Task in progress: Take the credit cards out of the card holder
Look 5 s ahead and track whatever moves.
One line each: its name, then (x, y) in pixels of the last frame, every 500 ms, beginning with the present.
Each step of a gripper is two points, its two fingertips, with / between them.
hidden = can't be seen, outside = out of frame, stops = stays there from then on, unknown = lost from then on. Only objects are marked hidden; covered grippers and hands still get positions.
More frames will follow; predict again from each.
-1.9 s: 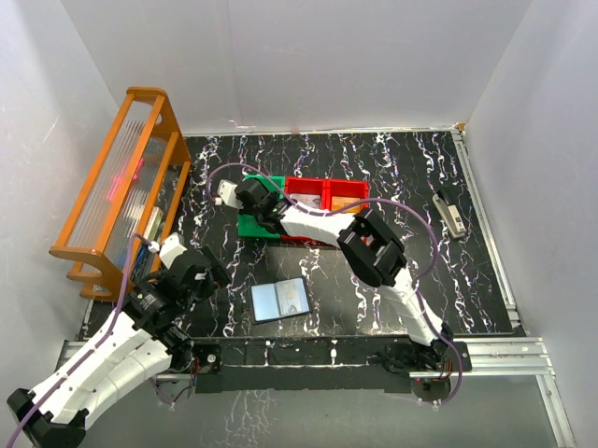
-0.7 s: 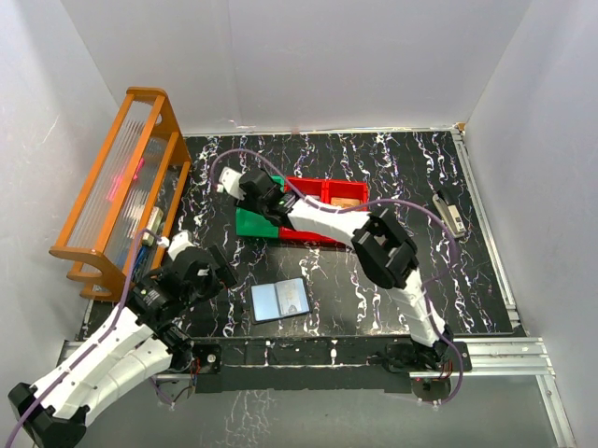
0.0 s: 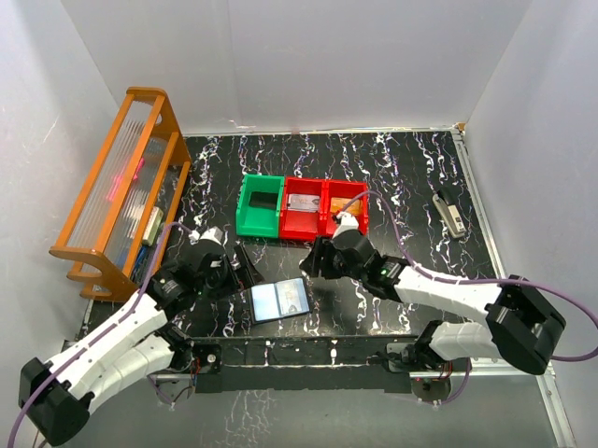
black card holder with blue sleeves: (280, 300) (280, 300) (278, 301) (273, 301) (268, 301) (262, 302) (257, 302) (258, 302) (265, 299) stops
silver card with black stripe: hidden hidden hidden hidden hidden hidden (245, 301) (247, 301) (256, 299) stops
silver VIP card: (290, 297) (289, 297) (287, 298) (283, 299) (279, 300) (272, 302) (266, 302) (268, 302) (275, 298) stops
left gripper: (243, 295)/(263, 279) (249, 305)/(271, 293) (250, 304)/(272, 292) (250, 305)/(270, 295) (250, 306)/(267, 298) (245, 304)/(259, 296) (225, 295)/(236, 285) (225, 293)/(237, 282) (242, 299)/(255, 292) (244, 305)/(251, 300) (244, 306)/(250, 302)
right gripper: (300, 266)/(312, 277) (293, 291)/(309, 298) (287, 297)/(304, 301) (280, 296)/(299, 301) (273, 295)/(293, 300) (260, 295)/(281, 299) (240, 295)/(257, 298) (245, 297)/(257, 300) (254, 296)/(267, 298) stops

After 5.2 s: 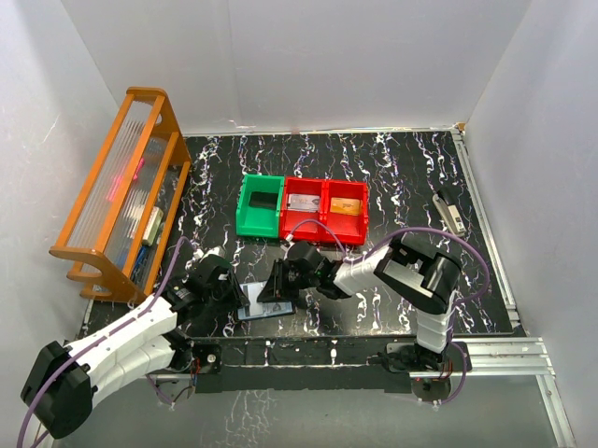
silver card with black stripe: (258, 299) (259, 299) (262, 298) (262, 298) (261, 298) (261, 297) (269, 293) (291, 256) (317, 212) hidden hidden
left gripper: (244, 306)/(250, 302) (244, 307)/(250, 303) (244, 304)/(253, 301) (246, 299)/(258, 293) (247, 305)/(255, 301) (244, 306)/(251, 302) (245, 306)/(252, 303) (243, 302)/(258, 296) (241, 298)/(264, 287) (238, 298)/(260, 287) (237, 298)/(259, 287)
right gripper: (257, 301)/(264, 301) (260, 301)/(264, 303) (265, 301)/(268, 303) (266, 301)/(269, 302) (264, 300)/(267, 302) (261, 298)/(263, 300) (268, 292)/(271, 294) (291, 257)/(294, 259) (318, 215)/(321, 219) (299, 200)/(303, 203) (294, 204)/(297, 206)

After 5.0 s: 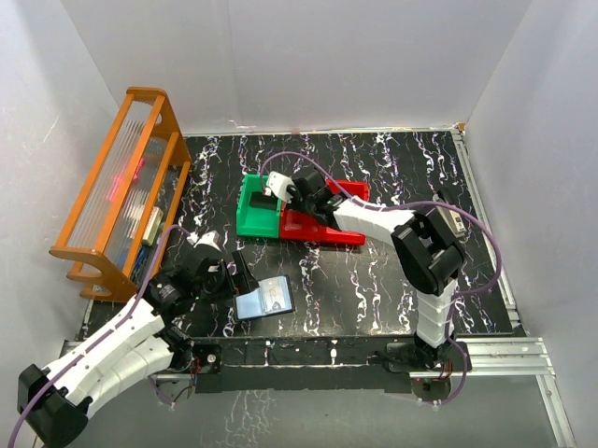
left gripper: (237, 298)/(259, 287) (237, 299)/(260, 288) (237, 299)/(260, 288) (243, 297)/(266, 286) (251, 295)/(275, 283) (256, 296)/(281, 284) (257, 298)/(281, 285) (258, 300)/(279, 288) (260, 303)/(274, 295) (261, 304)/(269, 300) (260, 302)/(264, 299)
right gripper: (293, 204)/(297, 206) (295, 204)/(299, 207) (294, 203)/(300, 210) (294, 210)/(304, 220) (295, 221)/(311, 234) (294, 253)/(312, 264) (288, 278)/(308, 287) (282, 292)/(302, 299) (278, 294)/(299, 301) stops

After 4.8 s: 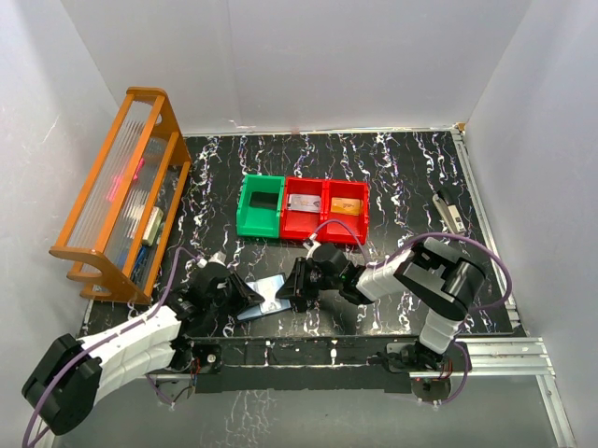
silver VIP card: (267, 296) (265, 295) (265, 296) (264, 297) (260, 298) (258, 298) (260, 298) (260, 297) (253, 297) (250, 292) (259, 282)
left gripper: (261, 302)/(265, 300) (259, 301)/(262, 299) (259, 303)/(262, 301) (258, 304)/(261, 302) (254, 305)/(257, 304) (253, 306)/(256, 304) (258, 305)/(261, 303) (260, 303)/(263, 302) (253, 304)/(255, 302) (249, 301)/(252, 298) (258, 291)/(261, 288)
right gripper: (276, 296)/(295, 302) (274, 296)/(293, 301) (273, 296)/(293, 302) (273, 296)/(293, 302) (275, 294)/(294, 301) (269, 293)/(289, 298) (264, 293)/(286, 298) (266, 293)/(288, 299) (271, 292)/(292, 298) (259, 290)/(280, 293) (273, 281)/(296, 288)

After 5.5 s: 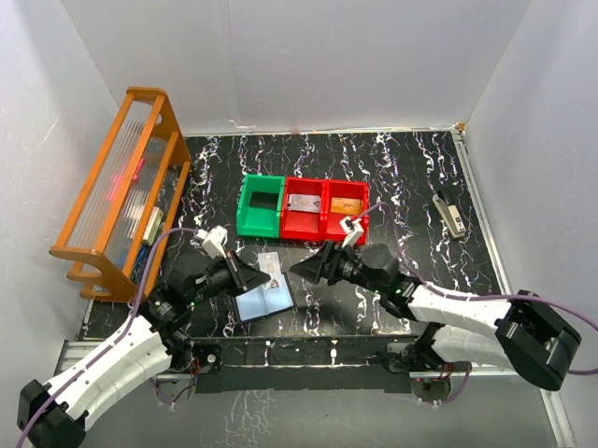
silver VIP card: (270, 270) (283, 272) (290, 273) (289, 272) (289, 270) (290, 269) (298, 257) hidden hidden hidden hidden
left gripper: (268, 280)/(271, 277) (280, 282)/(283, 279) (285, 282)/(288, 280) (284, 281)/(287, 279) (285, 281)/(287, 278) (283, 282)/(287, 278) (267, 286)/(280, 275) (246, 292)/(267, 277) (237, 297)/(260, 283) (235, 298)/(258, 285) (232, 298)/(255, 284)
right gripper: (290, 270)/(315, 283) (297, 271)/(315, 281) (301, 268)/(314, 276) (297, 265)/(307, 272) (291, 269)/(296, 273) (292, 268)/(295, 271) (298, 256)/(301, 259) (297, 230)/(300, 233) (291, 212)/(295, 216) (291, 208)/(295, 211) (291, 207)/(295, 209)

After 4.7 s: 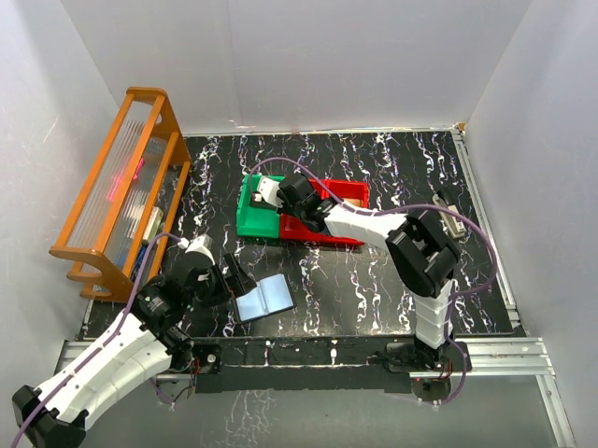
left gripper: (235, 299)/(257, 286) (231, 298)/(254, 283) (231, 298)/(253, 283) (234, 298)/(258, 285) (238, 303)/(256, 293) (239, 310)/(251, 302) (240, 314)/(247, 309) (242, 314)/(248, 309) (243, 314)/(249, 309) (244, 312)/(253, 306) (244, 304)/(261, 296)
right gripper: (291, 207)/(294, 210) (292, 206)/(295, 209) (287, 203)/(293, 211) (283, 197)/(302, 219) (283, 229)/(297, 247) (280, 264)/(294, 275) (276, 291)/(290, 296) (269, 292)/(281, 295) (263, 293)/(272, 295) (267, 296)/(276, 298) (284, 292)/(296, 297)

